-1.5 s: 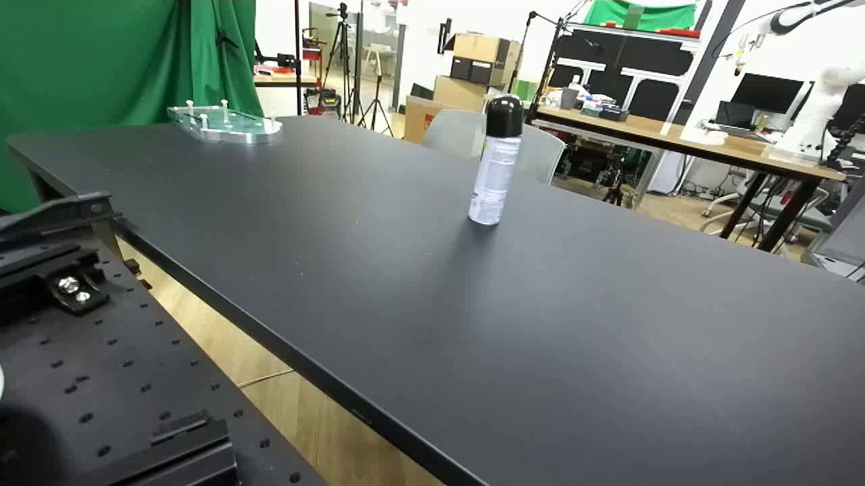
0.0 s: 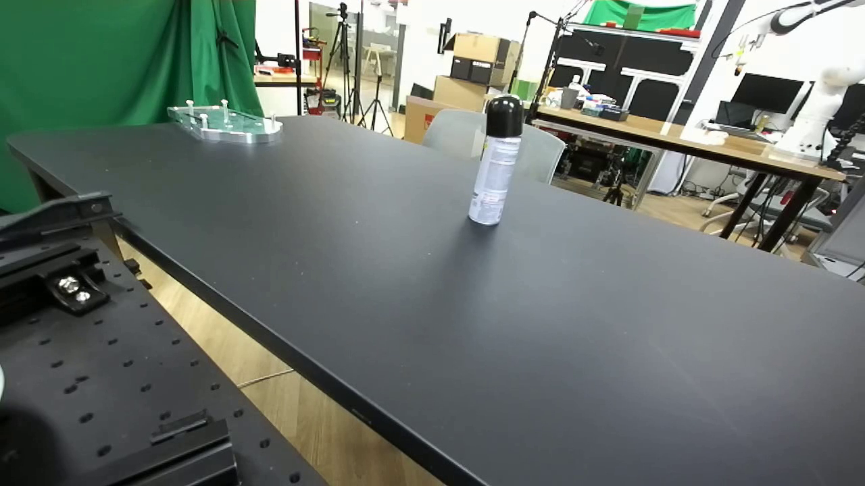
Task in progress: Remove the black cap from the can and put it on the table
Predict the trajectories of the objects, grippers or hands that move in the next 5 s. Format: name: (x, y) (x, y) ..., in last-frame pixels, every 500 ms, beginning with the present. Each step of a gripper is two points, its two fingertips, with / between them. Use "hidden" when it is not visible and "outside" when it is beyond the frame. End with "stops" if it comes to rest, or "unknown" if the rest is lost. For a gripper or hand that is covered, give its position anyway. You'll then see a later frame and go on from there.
black cap: (504, 116) (504, 116) (504, 116) (504, 116) (504, 116) (504, 116) (504, 113) (503, 110) (494, 106) (470, 100) (450, 122)
gripper: outside outside outside (549, 55)/(485, 52) (552, 82)/(492, 78) (543, 106)/(486, 100) (533, 111)/(483, 105) (524, 112)/(490, 108) (512, 93)/(477, 88) (487, 83)/(452, 77) (468, 121)/(434, 114)

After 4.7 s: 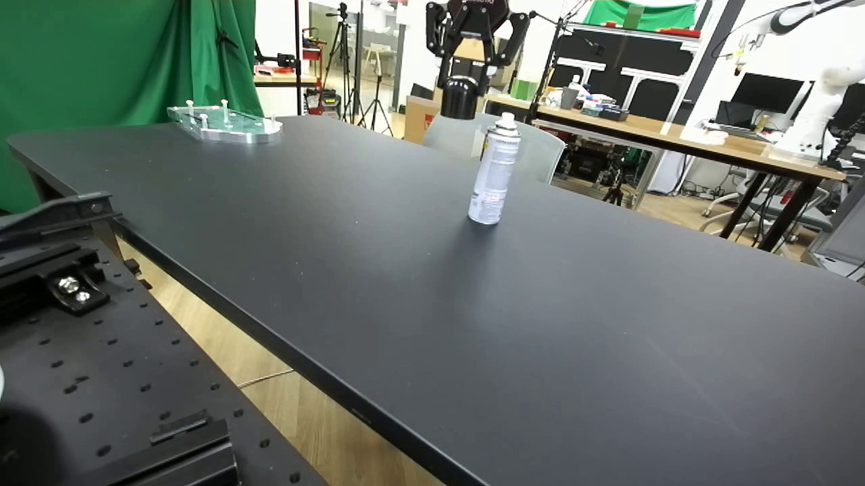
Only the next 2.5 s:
black cap: (459, 97) (443, 143) (431, 178) (427, 202) (424, 209) (424, 209)
gripper: (478, 97)/(444, 90) (460, 142)/(427, 134) (448, 177)/(417, 169) (444, 203)/(412, 192) (454, 206)/(406, 190) (467, 173)/(415, 158)

